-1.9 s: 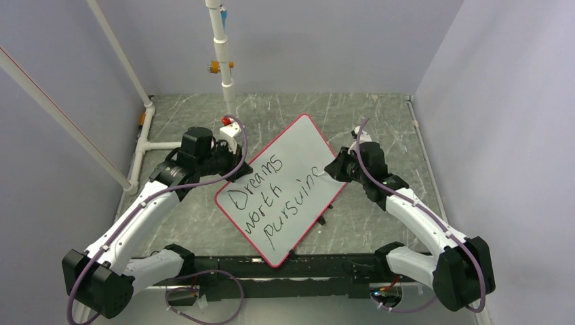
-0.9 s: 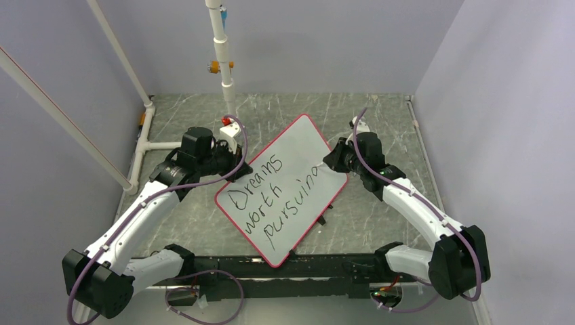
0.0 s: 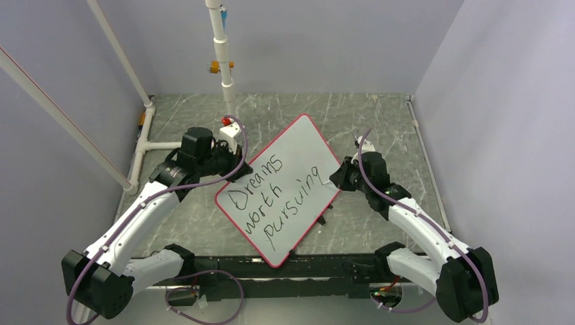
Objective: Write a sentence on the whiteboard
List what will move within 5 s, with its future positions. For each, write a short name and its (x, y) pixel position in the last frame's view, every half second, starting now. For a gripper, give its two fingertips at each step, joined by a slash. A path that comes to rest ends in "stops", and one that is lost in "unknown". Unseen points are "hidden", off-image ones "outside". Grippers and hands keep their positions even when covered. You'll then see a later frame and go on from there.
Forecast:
white marker pen: (338, 179) (340, 182) (334, 181) (345, 150) (351, 160) (351, 164) (352, 167) (351, 169) (352, 170) (354, 171) (369, 151)
robot's left gripper: (250, 169)/(251, 169) (250, 169)/(251, 169) (250, 169)/(251, 169) (250, 168)/(251, 169) (246, 173)/(246, 173) (243, 174)/(245, 175) (237, 173)/(242, 176) (234, 176)/(243, 181) (232, 175)/(244, 183) (227, 168)/(244, 178) (256, 163)/(269, 182)
robot's right gripper: (331, 177)/(333, 178) (332, 182)/(334, 182) (328, 181)/(330, 181) (339, 146)/(341, 146) (345, 157)/(347, 157) (345, 161)/(347, 161) (346, 165)/(348, 165) (346, 166)/(348, 166) (346, 167)/(348, 167) (347, 168)/(349, 168) (362, 151)/(365, 151)

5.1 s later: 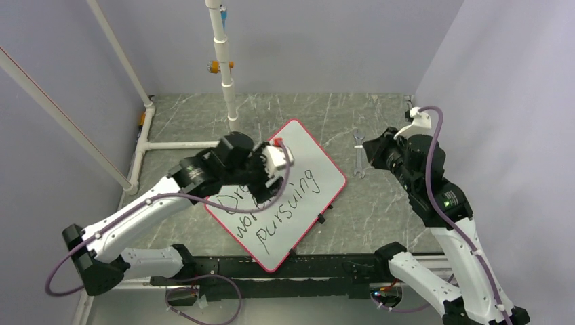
white marker pen: (373, 146) (388, 135) (392, 136) (392, 139) (392, 141) (392, 143) (392, 143) (392, 143) (392, 143) (393, 141) (392, 137)
robot's left gripper: (272, 169)/(281, 191) (326, 200)/(324, 215) (332, 219)/(331, 224) (330, 218)/(330, 220) (327, 208)/(326, 211) (321, 203)/(321, 206) (322, 197)/(321, 207) (326, 197)/(324, 208) (330, 199)/(328, 206) (332, 206)/(332, 206) (335, 200)/(335, 201)
robot's right gripper: (366, 143)/(368, 143) (381, 129)/(384, 130) (384, 132)/(387, 133) (385, 134)/(388, 135) (384, 137)/(387, 138) (383, 138)/(386, 139) (383, 139)/(386, 139) (384, 139)/(386, 139) (384, 139)/(387, 140) (384, 139)/(387, 139) (387, 132)/(390, 133)

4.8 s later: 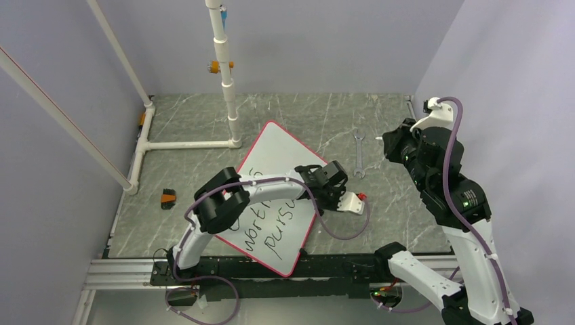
white marker pen: (394, 138) (388, 136) (362, 139) (337, 147) (333, 155) (331, 157) (329, 158) (327, 159) (324, 162) (322, 164) (320, 166)
robot's left gripper: (332, 207)/(332, 207) (333, 180)/(333, 180) (313, 169)/(313, 169) (304, 167)/(305, 167) (306, 166)/(306, 167) (307, 166)/(307, 166) (307, 166)/(307, 166) (308, 166)/(308, 166) (308, 168)/(308, 169) (307, 170)/(307, 170) (305, 173)/(305, 173)
robot's right gripper: (386, 134)/(389, 135) (380, 133)/(383, 133) (355, 136)/(358, 135) (332, 145)/(334, 145) (329, 152)/(331, 151) (328, 155)/(330, 154) (327, 156)/(328, 155) (324, 157)/(325, 156) (319, 160)/(320, 160) (317, 162)/(318, 162) (314, 165)/(315, 164)

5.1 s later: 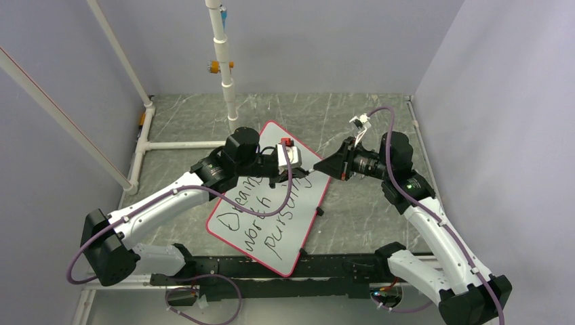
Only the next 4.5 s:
white marker pen: (320, 167) (313, 171) (306, 171) (323, 169) (336, 182) (345, 198) (342, 203) (337, 205) stops
black marker cap: (305, 172) (299, 176) (295, 177) (313, 178) (330, 193) (344, 210) (341, 216) (337, 219) stops
robot's left gripper: (305, 174)/(305, 174) (300, 178)/(300, 178) (296, 181)/(296, 181) (303, 166)/(304, 174) (295, 145)/(303, 172) (266, 122)/(286, 146) (242, 110)/(269, 129) (238, 109)/(265, 127) (233, 107)/(261, 124) (227, 108)/(256, 124)
robot's right gripper: (314, 166)/(315, 165) (305, 169)/(307, 168) (299, 170)/(301, 169) (315, 166)/(317, 166) (341, 174)/(344, 174) (345, 198)/(348, 198) (341, 202)/(346, 202) (336, 196)/(362, 199) (336, 174)/(362, 177) (341, 158)/(366, 158)

